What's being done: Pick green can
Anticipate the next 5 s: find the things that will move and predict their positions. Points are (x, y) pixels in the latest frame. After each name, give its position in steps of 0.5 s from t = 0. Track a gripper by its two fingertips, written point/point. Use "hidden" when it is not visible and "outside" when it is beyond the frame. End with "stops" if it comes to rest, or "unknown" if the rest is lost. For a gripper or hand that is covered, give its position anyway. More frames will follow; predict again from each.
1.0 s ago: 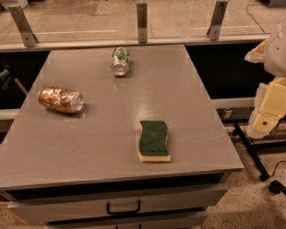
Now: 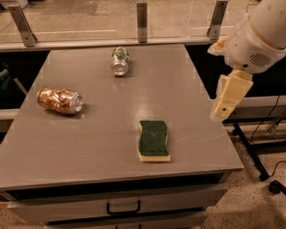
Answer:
green can: (120, 61) (120, 61) (120, 61) (120, 61) (120, 61) (120, 61) (120, 61) (121, 60) (122, 58) (119, 52) (116, 45)
robot gripper: (216, 119)/(214, 108) (181, 98)/(182, 88) (164, 86)/(166, 76) (145, 80)/(150, 70) (126, 74)/(135, 64) (111, 70)/(123, 59) (101, 68)/(119, 55) (103, 68)/(124, 56) (112, 67)/(126, 57) (111, 60)/(124, 50) (110, 52)/(119, 42)

